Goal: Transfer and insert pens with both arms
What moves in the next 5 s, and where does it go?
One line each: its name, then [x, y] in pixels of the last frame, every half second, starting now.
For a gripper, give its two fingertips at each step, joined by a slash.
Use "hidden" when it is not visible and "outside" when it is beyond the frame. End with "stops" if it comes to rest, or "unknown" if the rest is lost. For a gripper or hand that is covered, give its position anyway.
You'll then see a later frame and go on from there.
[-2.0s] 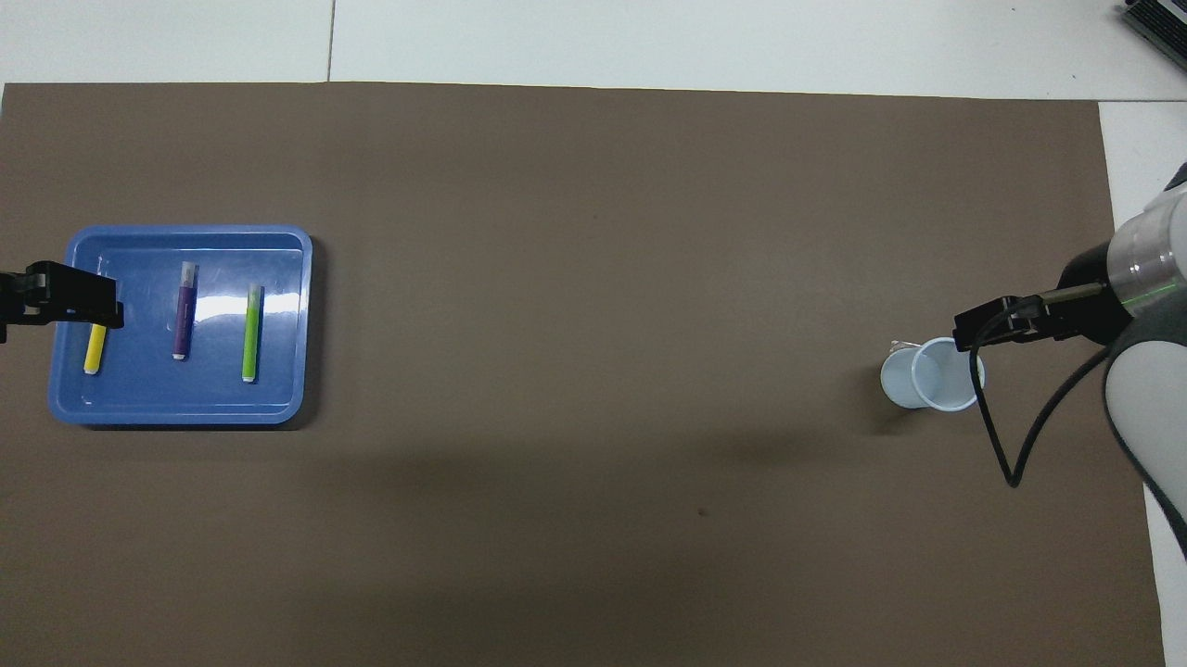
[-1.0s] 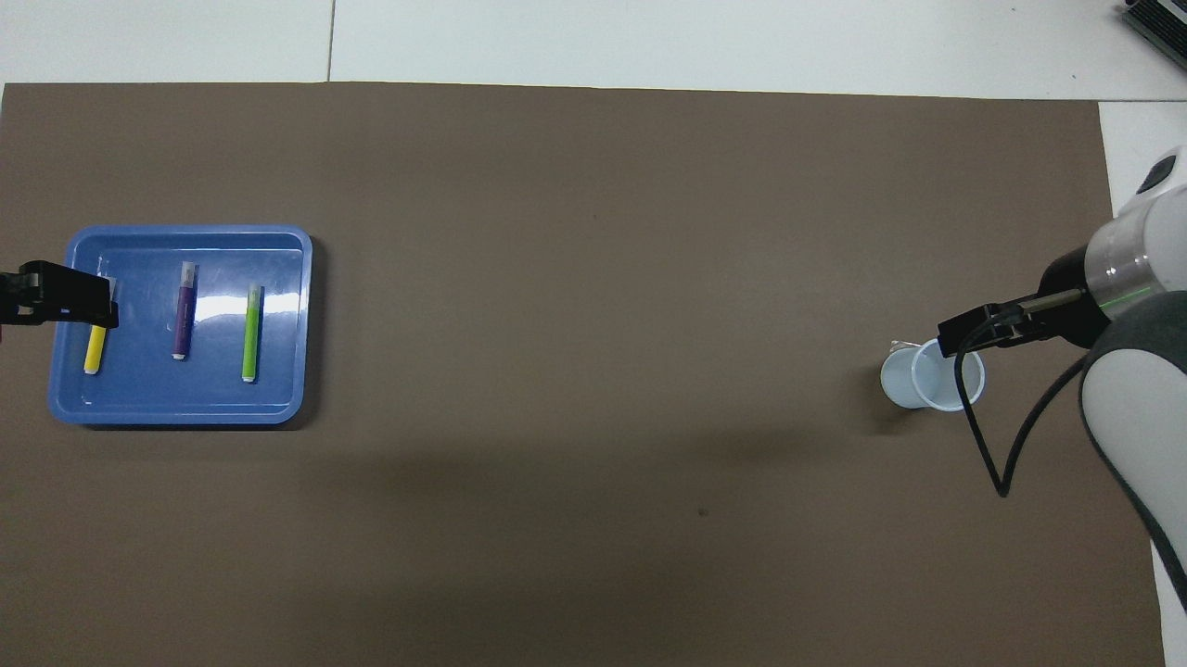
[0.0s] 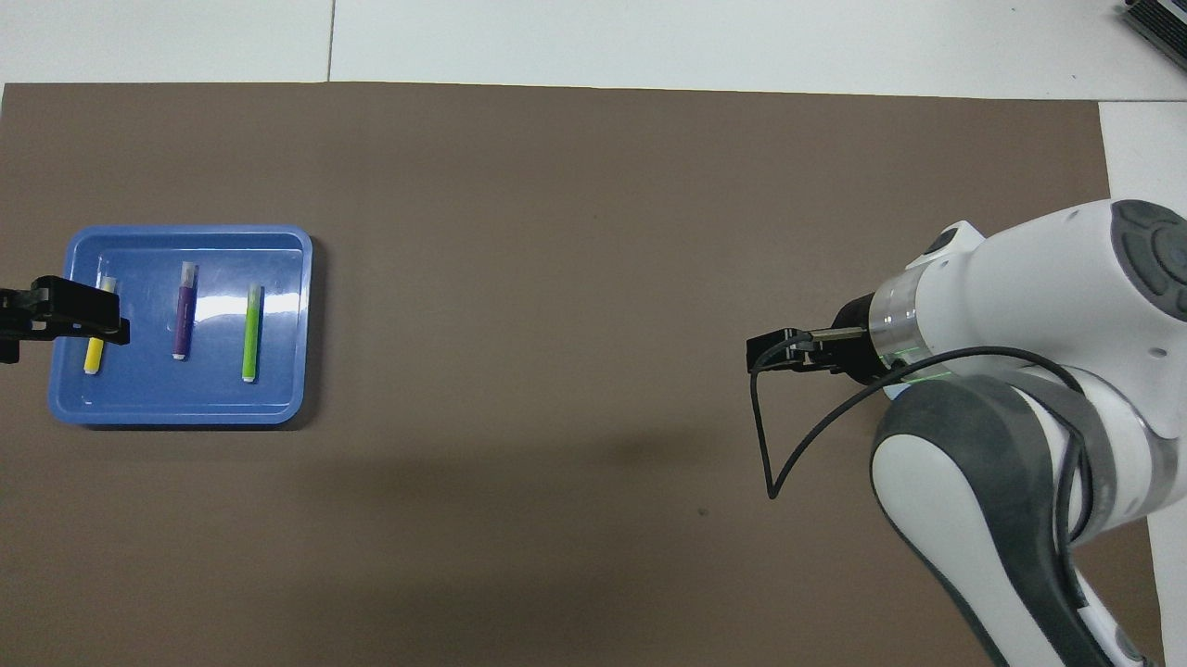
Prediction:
green pen: [250, 333] [250, 333] [250, 333] [250, 333] [250, 333] [250, 333] [251, 333] [252, 333] [248, 332] [242, 315] [273, 314]
robot's left gripper: [117, 331]/[12, 350] [154, 342]/[63, 353] [202, 318]/[124, 328] [251, 312]/[183, 317] [270, 314]/[211, 318] [275, 330]/[224, 334] [271, 327]/[232, 330] [258, 327]/[247, 327] [254, 325]/[243, 326] [246, 301]/[234, 307] [287, 294]/[278, 306]
robot's right gripper: [822, 365]/[747, 363] [695, 359]/[629, 333] [609, 374]/[546, 336] [559, 405]/[496, 367] [563, 399]/[499, 363] stops

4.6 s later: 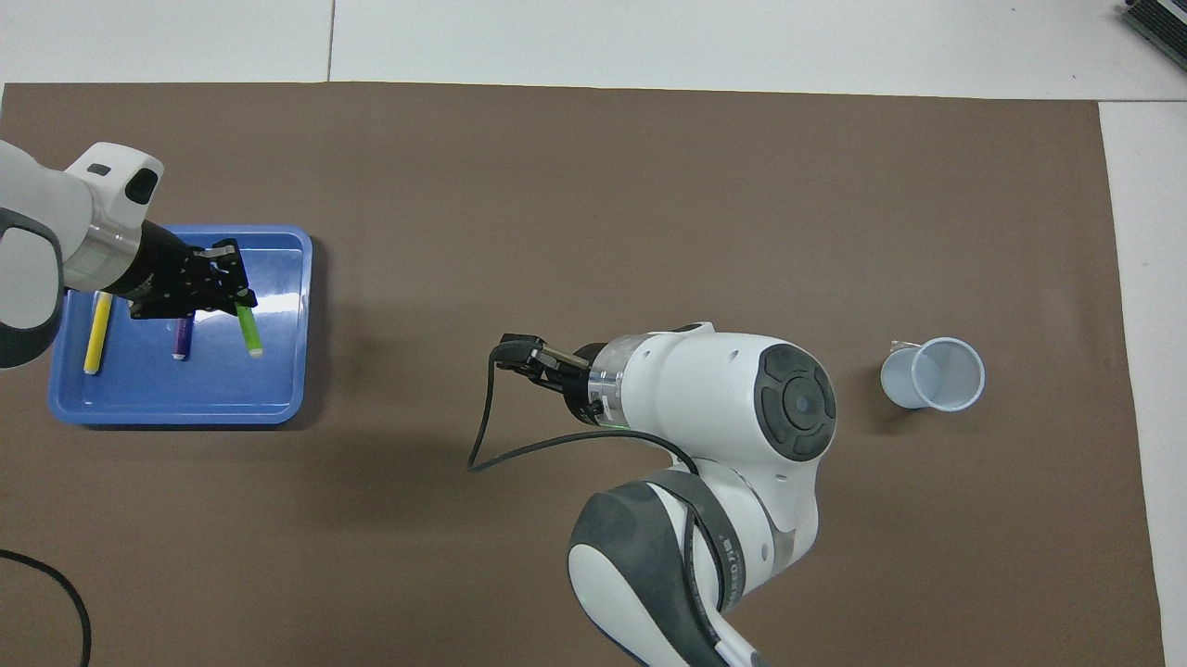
green pen: [241, 311] [283, 315] [324, 319] [364, 323] [366, 331] [366, 336] stops
robot's left gripper: [250, 297]/[238, 304] [305, 294]/[296, 306] [351, 306]/[346, 320] [373, 313]/[370, 328] [374, 324]/[372, 339] [374, 329]/[371, 344] stops
robot's right gripper: [568, 395]/[504, 360] [570, 393]/[506, 357] [558, 371]/[495, 329] [482, 376]/[410, 340] [437, 367]/[374, 340] [419, 345]/[372, 323] [410, 341]/[372, 323] [409, 343]/[370, 325] [396, 353]/[364, 339] [389, 349]/[374, 342] [389, 349]/[374, 342]

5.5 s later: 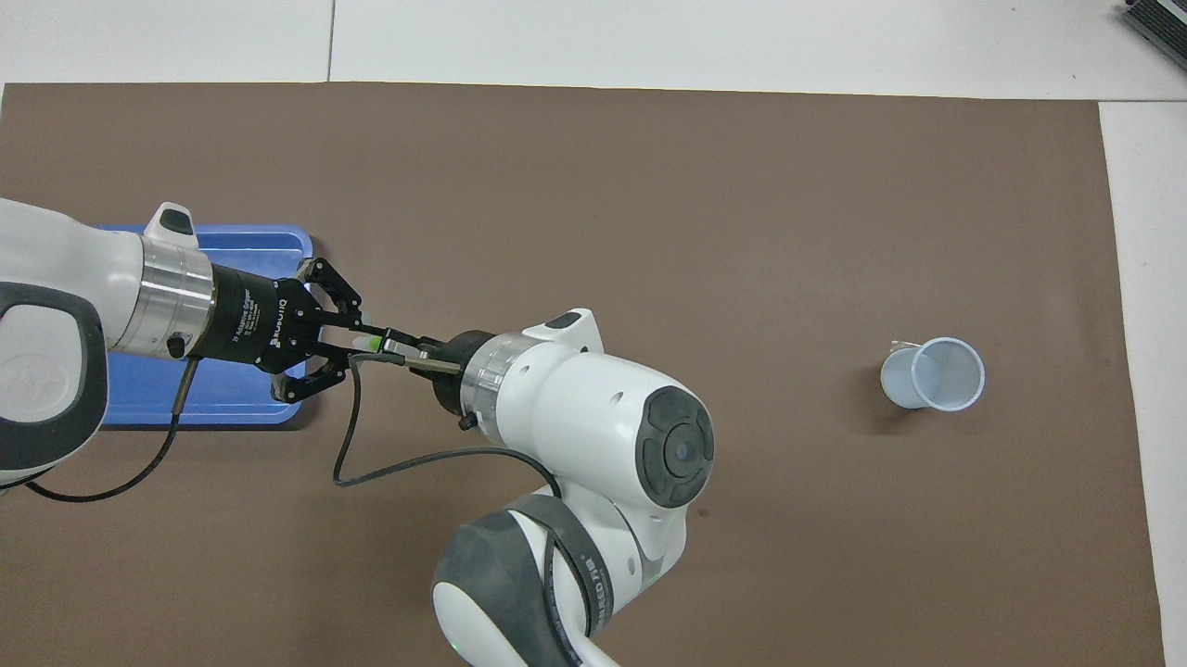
green pen: [377, 345] [450, 340] [621, 355] [817, 361] [933, 362] [949, 371] hidden hidden hidden hidden hidden
robot's left gripper: [384, 334]/[381, 353] [384, 323]/[374, 368] [364, 350]/[345, 380] [270, 362]/[244, 381] [197, 357]/[157, 364] [185, 335]/[147, 338] [193, 322]/[155, 325] [201, 313]/[166, 316] [201, 304]/[164, 306] [205, 302]/[170, 304] [200, 297]/[177, 299]
robot's right gripper: [405, 349]/[390, 343] [450, 336]/[435, 332] [609, 324]/[595, 325] [824, 347]/[812, 357] [953, 340]/[946, 353] [958, 356]/[950, 370] [957, 348]/[935, 388] [861, 358]/[829, 386] [800, 376]/[757, 383] [744, 375]/[697, 362] [706, 362]/[663, 335]

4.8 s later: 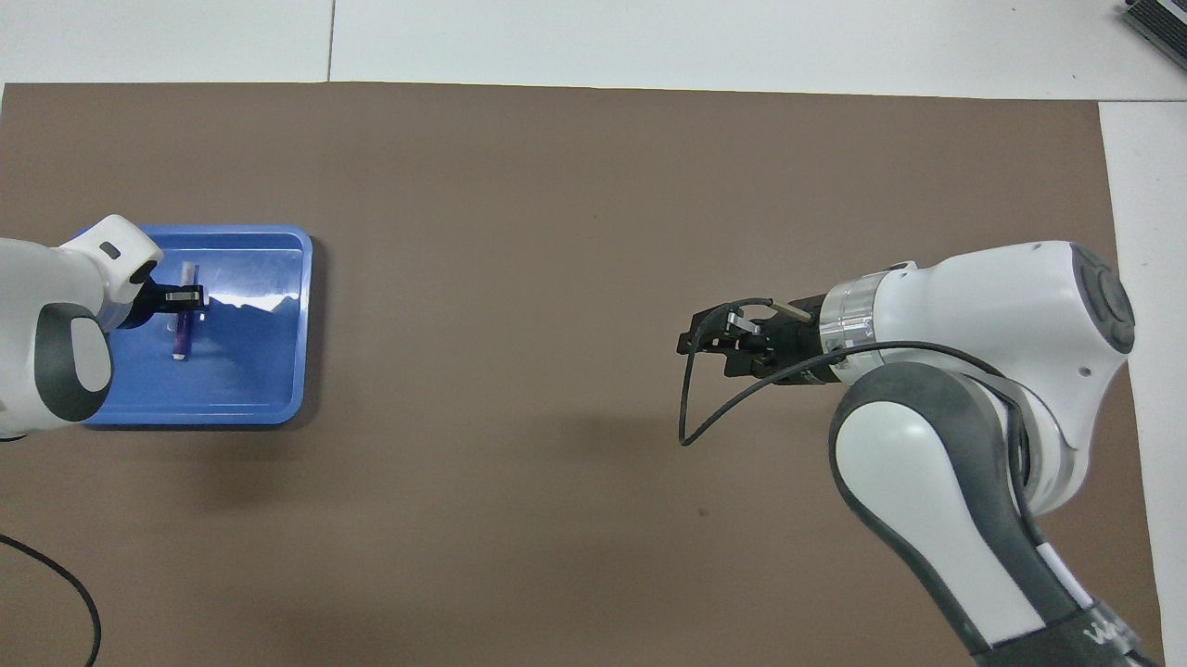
purple pen: [184, 311] [192, 310] [187, 313] [185, 317] [201, 328] [251, 318] [300, 319] [331, 352] [354, 372] stops
robot's left gripper: [201, 299]/[174, 301] [197, 297]/[185, 297] [194, 301]/[182, 302] [177, 300]/[164, 301] [196, 319]/[184, 326] [271, 306]/[263, 319] [303, 302]/[301, 317] [335, 348]/[334, 364] [364, 370]/[363, 386] stops
robot's right gripper: [723, 365]/[679, 343] [685, 361]/[643, 331] [687, 361]/[643, 329] [692, 368]/[636, 327] [686, 365]/[634, 329] [588, 382]/[531, 350] [523, 388]/[462, 358] [447, 381]/[378, 355] [399, 393]/[327, 372] [407, 379]/[337, 359] [402, 385]/[352, 371]

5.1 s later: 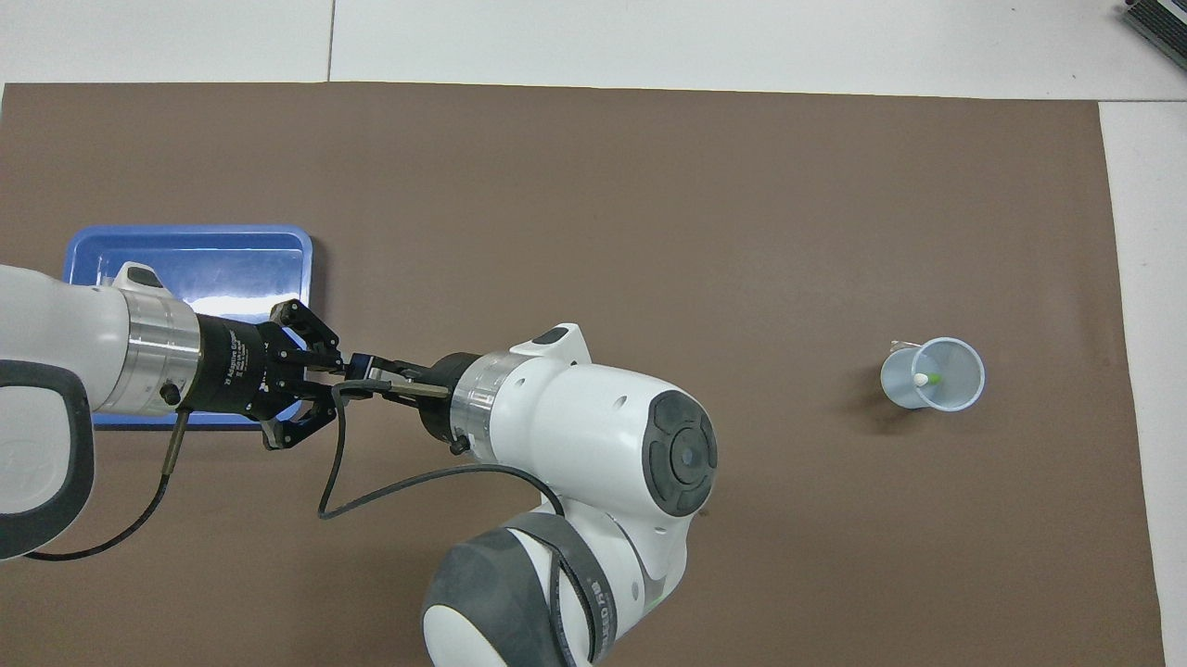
purple pen: [360, 378] [360, 378] [360, 378] [360, 379] [362, 382] [375, 383] [433, 386] [600, 388] [773, 385] hidden [969, 370]
robot's left gripper: [365, 373]/[364, 389] [365, 373]/[364, 389] [364, 373]/[364, 389] [367, 376]/[366, 392] [367, 376]/[367, 392] [364, 365]/[363, 403] [364, 364]/[361, 413] [323, 398]/[297, 436] [180, 414]/[146, 434] [123, 401]/[83, 407] [125, 367]/[86, 366]
robot's right gripper: [404, 384]/[354, 370] [411, 381]/[363, 367] [403, 378]/[369, 369] [391, 376]/[374, 371] [390, 376]/[374, 372] [396, 375]/[380, 370] [446, 370]/[430, 367] [603, 380]/[588, 383] [832, 365]/[819, 373] [951, 350]/[943, 362] [957, 337]/[950, 349]

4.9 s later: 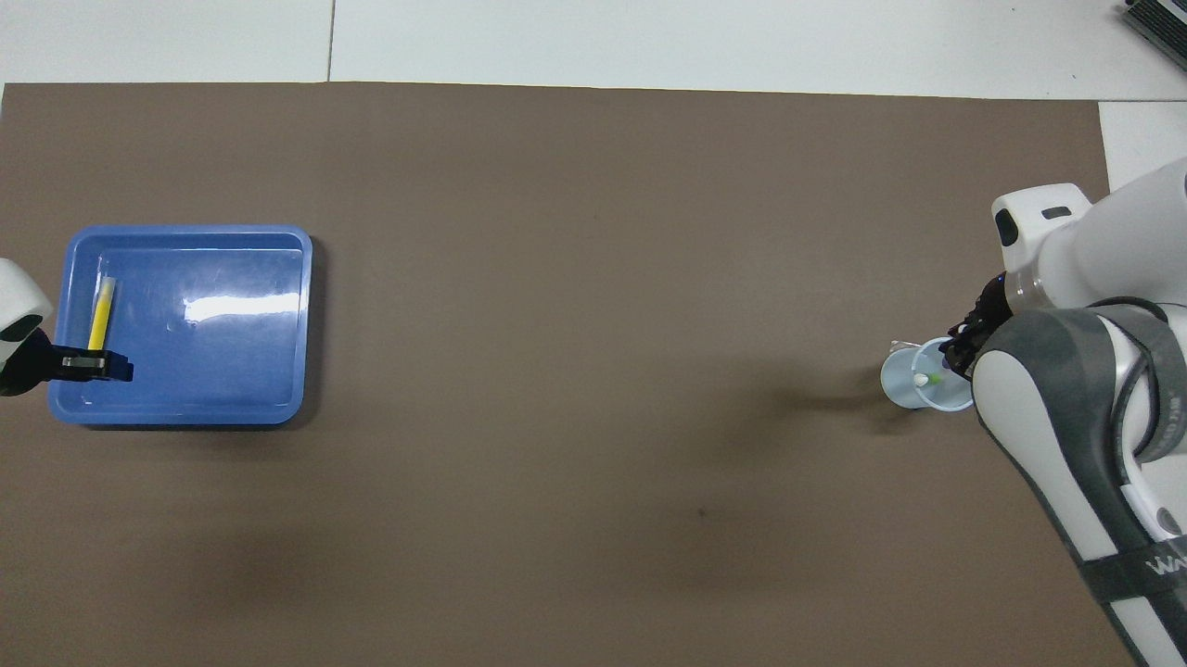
purple pen: [970, 369] [958, 377] [929, 385] [929, 385] hidden hidden hidden hidden hidden [929, 385] [929, 385]
yellow pen: [100, 326] [100, 326] [100, 326] [100, 326] [100, 326] [100, 326] [102, 326] [112, 323] [137, 316] [163, 306] [213, 287]
robot's left gripper: [123, 371]/[84, 370] [121, 343]/[83, 339] [112, 318]/[76, 309] [117, 311]/[82, 302] [110, 315]/[75, 310] [122, 313]/[87, 309] [119, 311]/[95, 309] [113, 308]/[101, 307] [140, 302]/[128, 304] [162, 285]/[152, 293] [211, 276]/[205, 290]
robot's right gripper: [955, 337]/[948, 349] [962, 356]/[955, 369] [970, 330]/[938, 385] [923, 329]/[876, 380] [859, 358]/[800, 382] [814, 377]/[749, 383] [747, 388]/[681, 371] [661, 397]/[594, 372] [610, 387]/[545, 359] [582, 385]/[519, 363] [561, 389]/[505, 371]

